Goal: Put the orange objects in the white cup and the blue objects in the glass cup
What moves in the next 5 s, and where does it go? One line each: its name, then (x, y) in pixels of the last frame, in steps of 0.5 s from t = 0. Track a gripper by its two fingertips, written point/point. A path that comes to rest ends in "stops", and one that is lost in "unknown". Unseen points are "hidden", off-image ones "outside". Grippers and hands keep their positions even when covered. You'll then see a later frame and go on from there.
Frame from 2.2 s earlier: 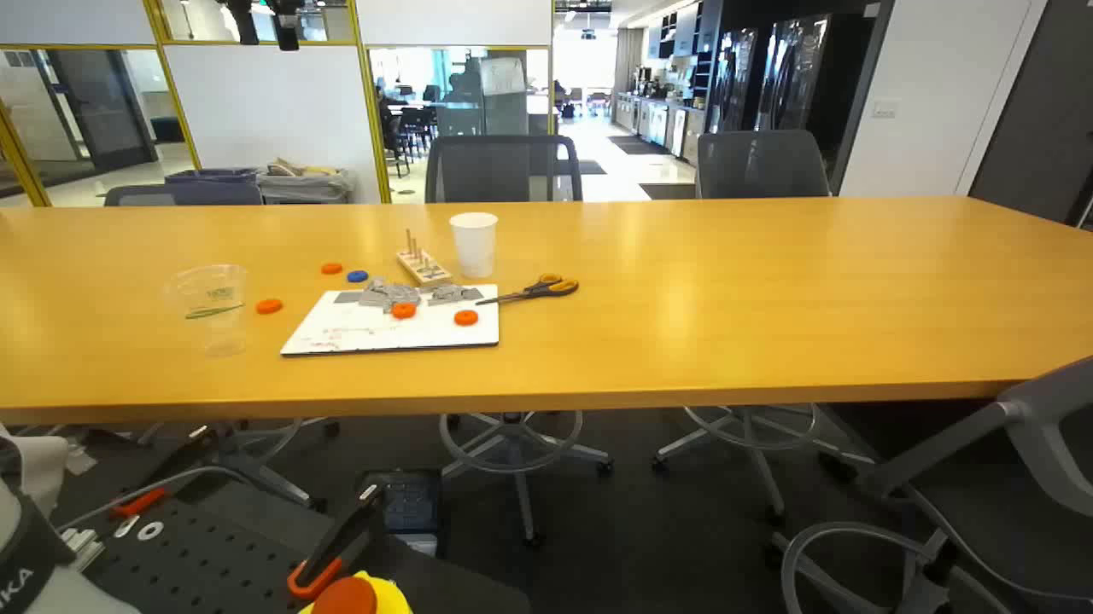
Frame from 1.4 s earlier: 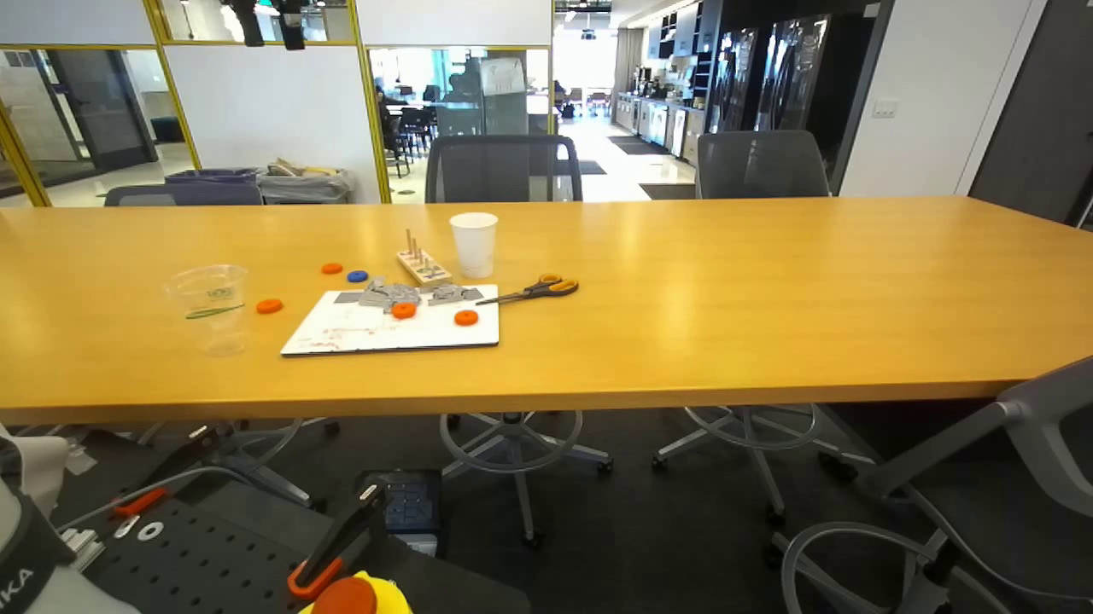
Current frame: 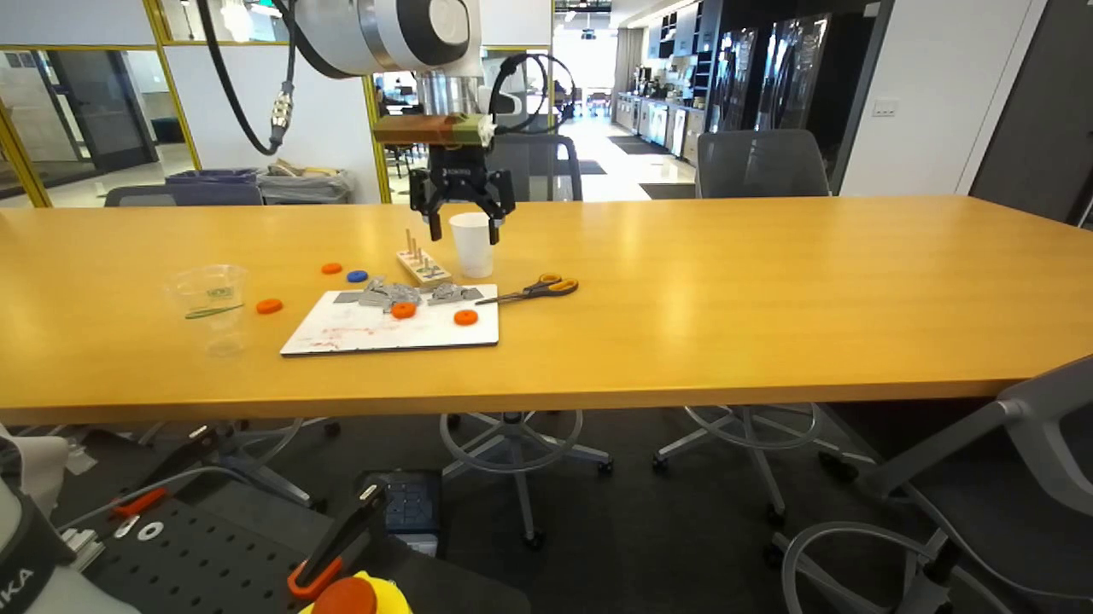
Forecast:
orange disc: (466, 317) (466, 317) (466, 317) (466, 317) (469, 305) (472, 287) (476, 269) hidden hidden hidden hidden
gripper: (493, 242)/(439, 240) (496, 281)/(443, 278) (503, 303)/(451, 299) (500, 313)/(447, 309) (494, 323)/(442, 319) (479, 321)/(454, 320) (485, 293)/(462, 291) (491, 219)/(470, 217) (487, 216)/(468, 212) (492, 222)/(465, 215) (495, 210)/(456, 202)

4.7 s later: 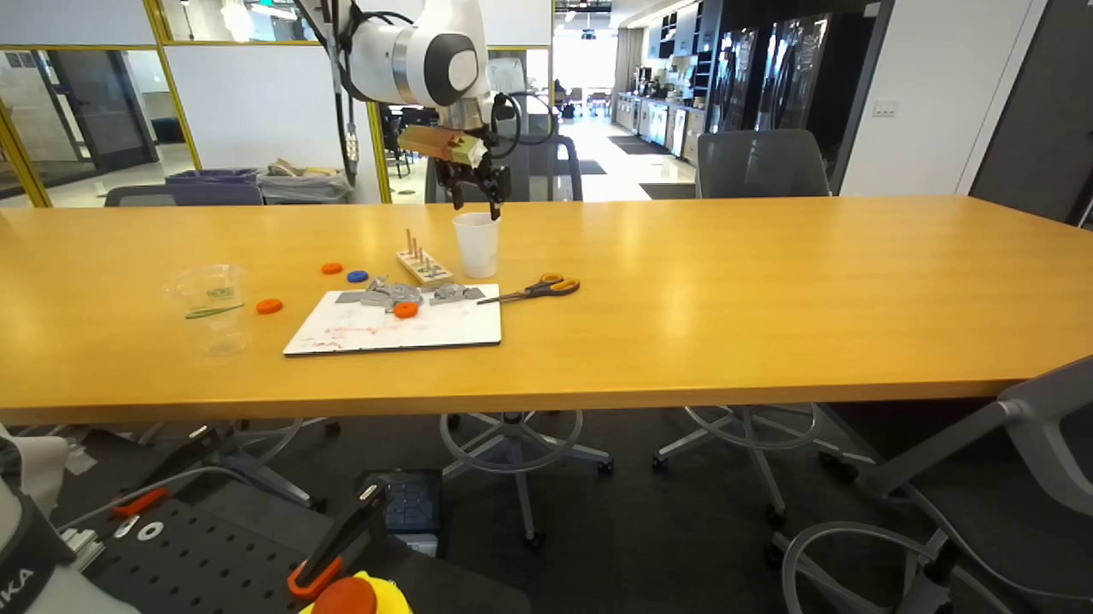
orange disc: (405, 310) (405, 310) (405, 310) (405, 310) (405, 310) (405, 310) (405, 310) (405, 310) (405, 310) (405, 310) (430, 300)
gripper: (494, 218)/(461, 210) (492, 213)/(452, 206) (481, 240)/(435, 234) (467, 284)/(418, 279) (445, 295)/(392, 293) (433, 303)/(379, 302) (431, 309)/(375, 309) (433, 307)/(378, 307) (434, 309)/(379, 310) (428, 313)/(391, 314) (444, 303)/(420, 304)

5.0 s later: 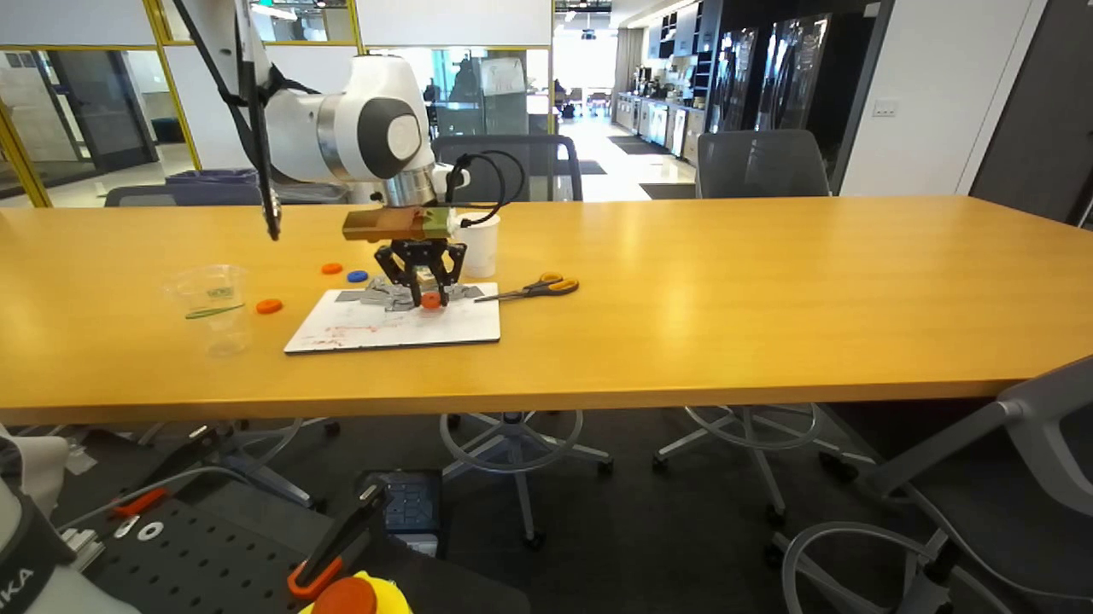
orange disc: (430, 300) (445, 260) (460, 221) (471, 211) (476, 218) hidden hidden hidden hidden hidden hidden
gripper: (444, 303)/(420, 304) (464, 241)/(442, 241) (470, 212)/(452, 209) (481, 213)/(465, 209) (487, 217)/(464, 210) (475, 212)/(439, 206) (407, 221)/(364, 224) (379, 238)/(333, 244) (386, 261)/(340, 269) stops

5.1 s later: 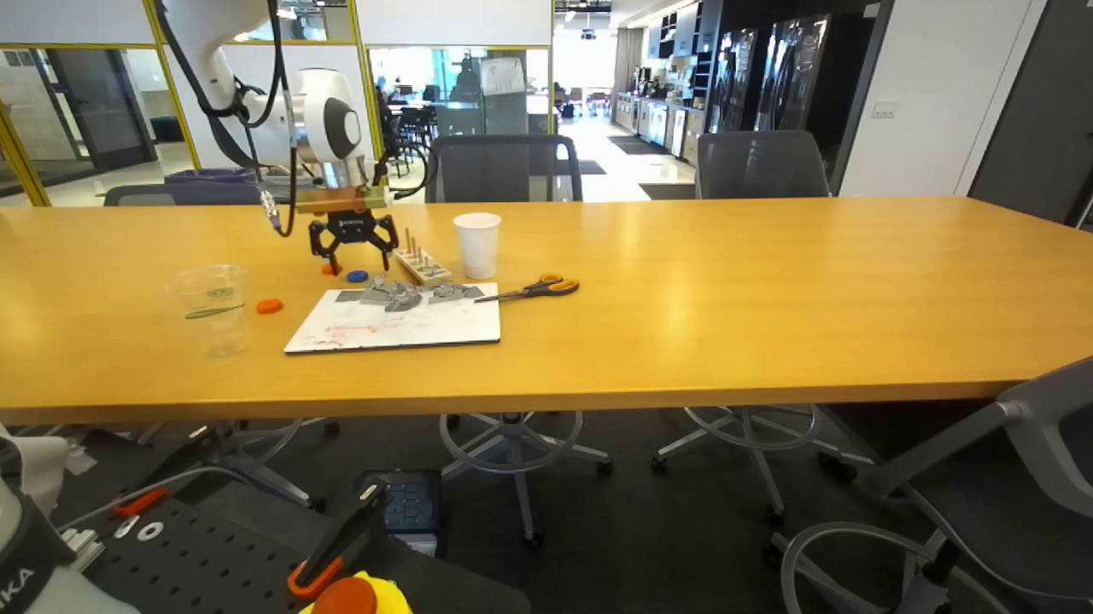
blue disc: (357, 276) (357, 276) (359, 276) (354, 262) (302, 234) (243, 244) (209, 256) (202, 265) (207, 292) (212, 345) (212, 346)
gripper: (386, 269)/(339, 274) (381, 274)/(340, 279) (372, 275)/(351, 277) (370, 260)/(348, 262) (322, 234)/(296, 235) (259, 241)/(228, 240) (232, 260)/(198, 258) (220, 266)/(186, 263) (236, 263)/(182, 259) (258, 236)/(188, 236) (271, 236)/(209, 246)

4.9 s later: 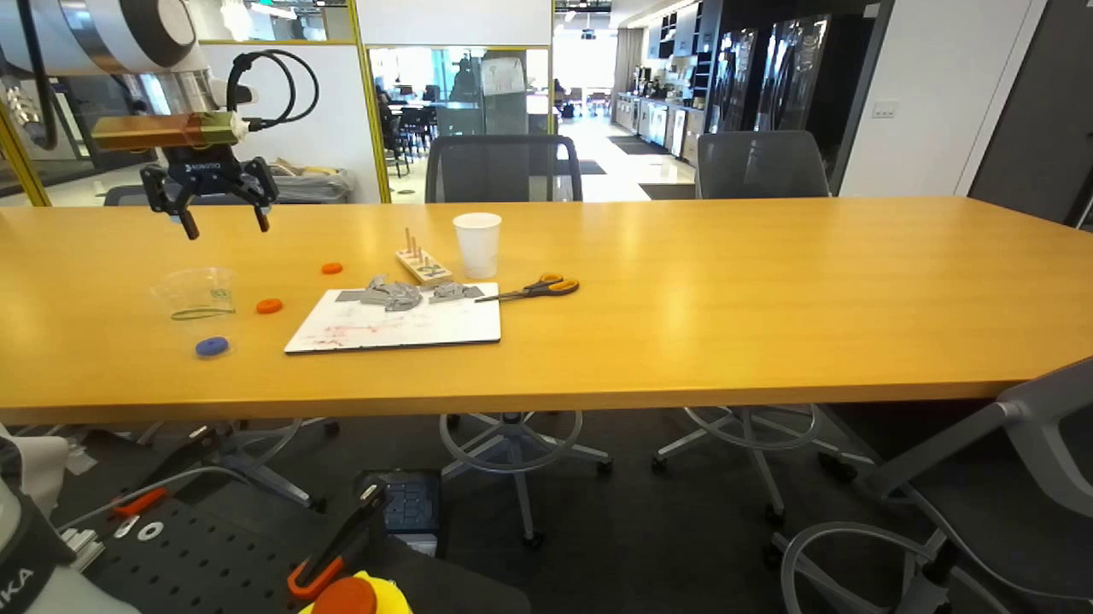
orange disc: (268, 305) (268, 305) (268, 305) (268, 305) (268, 305) (277, 300) (316, 265) (379, 220) (419, 212) (460, 205) (478, 217)
gripper: (264, 229)/(199, 237) (294, 270)/(236, 278) (299, 295)/(243, 301) (297, 299)/(241, 303) (294, 301)/(242, 304) (289, 302)/(264, 303) (326, 261)/(304, 262) (400, 218)/(381, 218) (448, 201)/(431, 201) (473, 200)/(457, 199) (490, 214)/(474, 213)

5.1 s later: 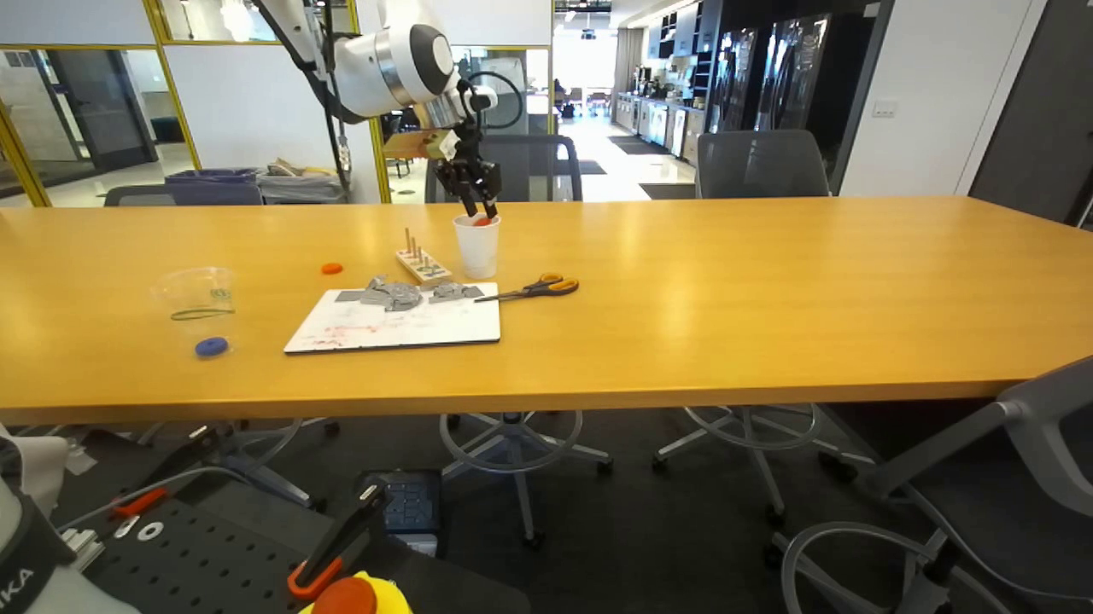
orange disc: (331, 268) (331, 268) (331, 268) (331, 268) (331, 268) (331, 268) (331, 268) (330, 268) (337, 264) (367, 249) (430, 210)
gripper: (492, 216)/(474, 215) (479, 206)/(445, 205) (396, 215)/(361, 212) (358, 245)/(323, 240) (358, 264)/(326, 255) (358, 272)/(327, 263) (350, 272)/(319, 263) (346, 273)/(316, 265) (342, 270)/(328, 266) (376, 252)/(362, 249) (449, 210)/(436, 207)

